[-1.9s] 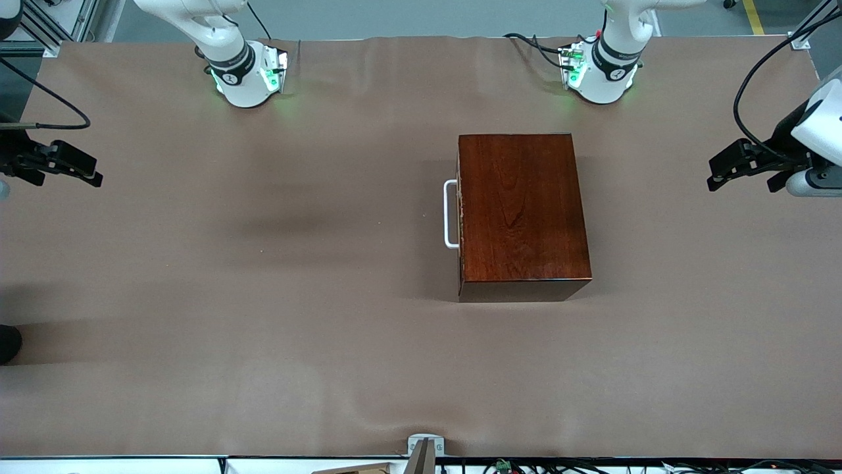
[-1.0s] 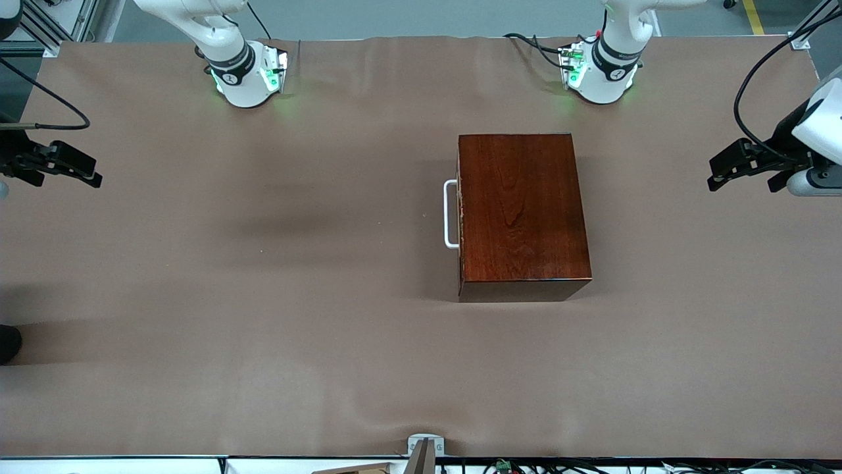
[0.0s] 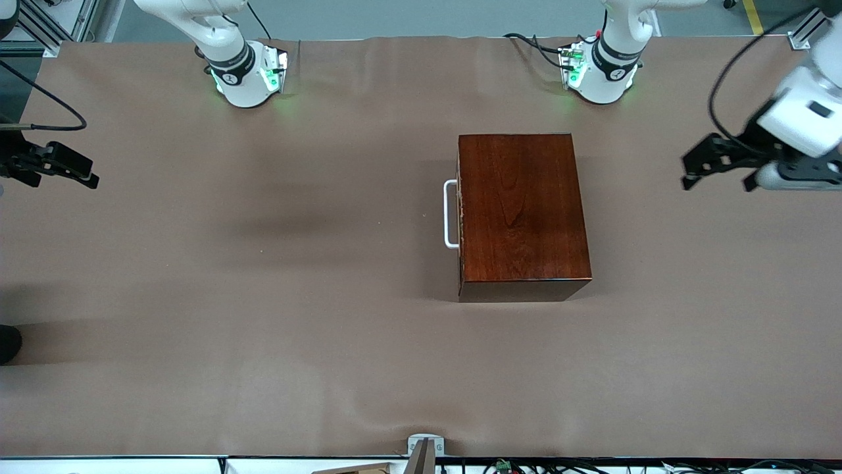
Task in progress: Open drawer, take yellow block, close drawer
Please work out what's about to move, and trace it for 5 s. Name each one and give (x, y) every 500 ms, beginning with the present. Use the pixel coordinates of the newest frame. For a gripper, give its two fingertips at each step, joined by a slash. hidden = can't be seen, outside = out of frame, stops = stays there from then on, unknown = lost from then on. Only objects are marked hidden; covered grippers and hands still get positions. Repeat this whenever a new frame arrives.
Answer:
robot's left gripper: (683, 186)/(740, 186) (533, 160)/(585, 155) (429, 134)/(478, 138) (396, 149)/(438, 157) (404, 180)/(443, 187) (415, 195)/(452, 200) (417, 199)/(453, 204) (414, 202)/(450, 208) (414, 208)/(450, 214) stops

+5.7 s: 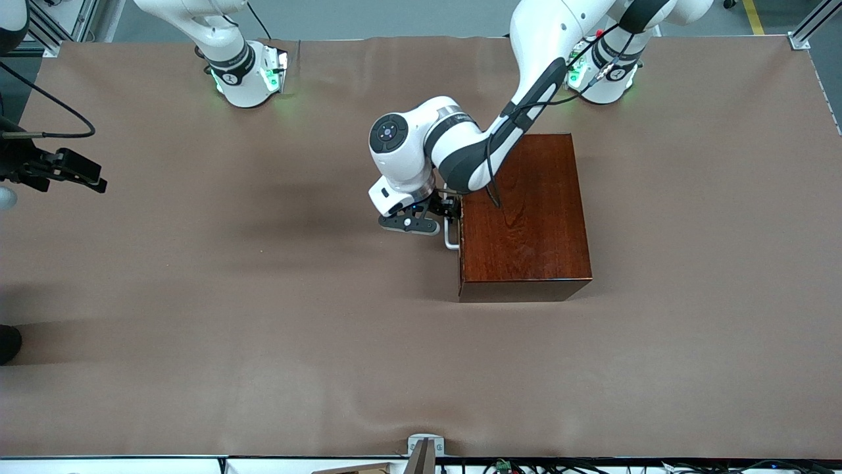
wooden drawer with white handle: (514, 216) (509, 216) (504, 216) (500, 216) (500, 216) (500, 216) (499, 216) (494, 216) (483, 216) (471, 216) (464, 216)
yellow block: hidden hidden hidden hidden hidden hidden hidden hidden (459, 219) (447, 219) (441, 219)
robot's left gripper: (415, 215)/(449, 219) (407, 214)/(441, 219) (402, 214)/(436, 219) (398, 213)/(433, 219) (398, 215)/(433, 219) (398, 223)/(435, 224) (397, 224)/(434, 222) (391, 222)/(428, 219) (377, 220)/(414, 220) (365, 216)/(402, 218) (360, 215)/(397, 217)

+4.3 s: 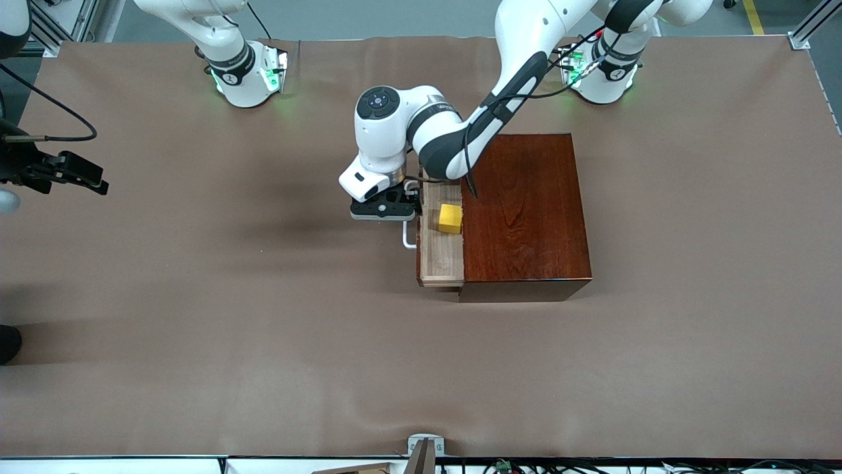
wooden drawer with white handle: (474, 216) (464, 216) (462, 216) (459, 216) (453, 216) stops
yellow block: (450, 219) (442, 219) (439, 219) (437, 218) (429, 218) stops
robot's left gripper: (369, 218)/(406, 218) (360, 215)/(397, 217) (358, 214)/(394, 216) (356, 212)/(393, 215) (339, 202)/(377, 206) (337, 187)/(379, 190) (456, 169)/(507, 174) (589, 184)/(644, 197) (669, 182)/(726, 191) (701, 187)/(760, 193) (699, 187)/(757, 193)
robot's right gripper: (51, 189)/(104, 190) (51, 189)/(104, 190) (51, 189)/(104, 190) (51, 189)/(104, 190) (51, 189)/(104, 190) (52, 189)/(104, 190) (74, 200)/(125, 199) (122, 220)/(169, 216) (184, 230)/(228, 240) (260, 224)/(293, 252) (303, 216)/(334, 245)

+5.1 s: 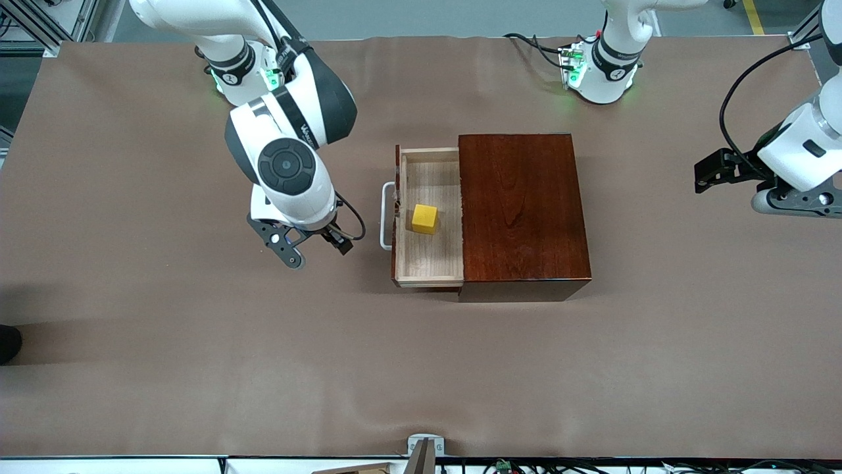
robot's right gripper: (311, 213)/(339, 243) (337, 211)/(358, 246) (380, 207)/(397, 241) (408, 198)/(418, 235) (426, 195)/(429, 231) (428, 197)/(431, 233) (430, 199)/(433, 235) (428, 200)/(431, 236) (428, 210)/(430, 231) (432, 208)/(435, 229) (426, 195)/(429, 217)

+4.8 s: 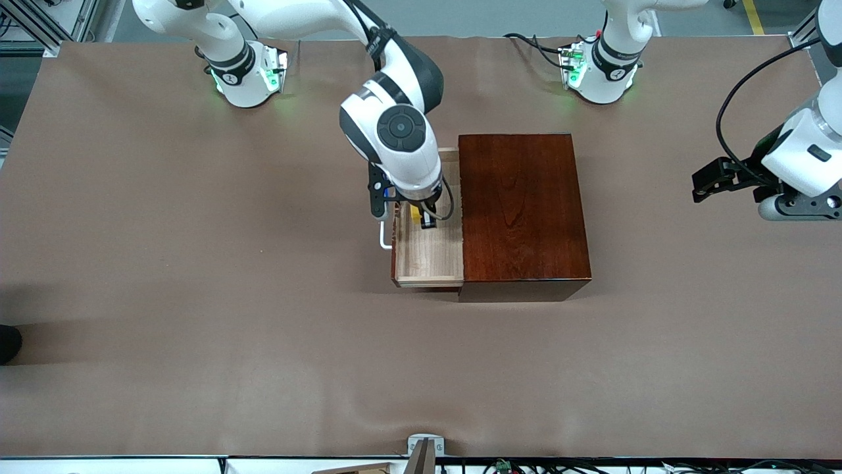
yellow block: (421, 209) (404, 200) (326, 224) (224, 236) (178, 250) (159, 257) (170, 262) (185, 265) (193, 265) stops
robot's left gripper: (697, 198)/(753, 197) (695, 198)/(751, 197) (696, 198)/(753, 197) (682, 192)/(739, 201) (623, 175)/(676, 198) (496, 145)/(531, 182) (404, 150)/(422, 190) (383, 181)/(391, 217) (380, 196)/(383, 229) (384, 203)/(384, 237) (387, 205)/(389, 240)
robot's right gripper: (428, 199)/(431, 221) (411, 187)/(417, 210) (333, 209)/(345, 232) (222, 226)/(240, 245) (164, 239)/(184, 251) (152, 243)/(173, 248) (166, 258)/(187, 261) (179, 260)/(199, 262) (185, 259)/(204, 260) (177, 259)/(207, 262) (174, 260)/(207, 262)

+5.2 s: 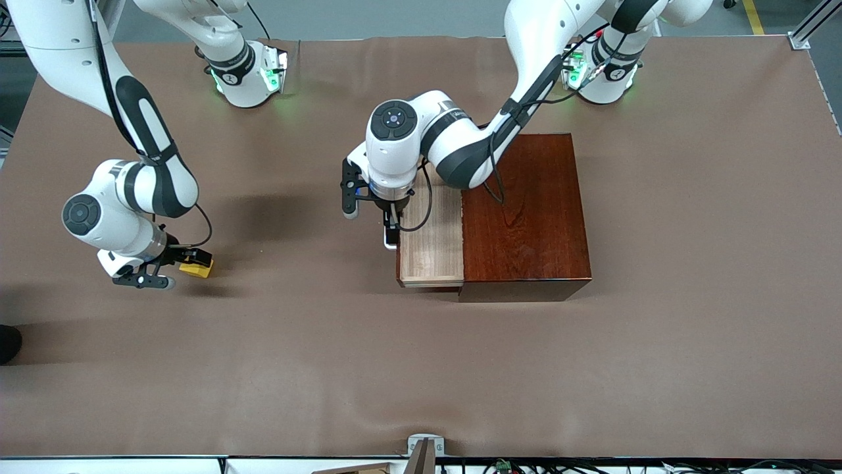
wooden drawer with white handle: (454, 216) (462, 216) (473, 216) (483, 216) (488, 216) (493, 216) (501, 216) (507, 216) (510, 216) stops
robot's left gripper: (389, 204)/(391, 238) (398, 199)/(393, 234) (412, 199)/(408, 235) (420, 206)/(421, 243) (424, 206)/(426, 243) (431, 200)/(432, 236) (442, 192)/(443, 229) (446, 191)/(447, 228) (456, 189)/(458, 226) (436, 208)/(441, 244) (450, 225)/(474, 262)
robot's right gripper: (173, 261)/(205, 263) (156, 257)/(191, 259) (129, 219)/(167, 220) (91, 203)/(133, 204) (53, 190)/(100, 191) (23, 166)/(75, 168) (32, 177)/(83, 179) (42, 184)/(92, 186) (43, 179)/(92, 183) stops

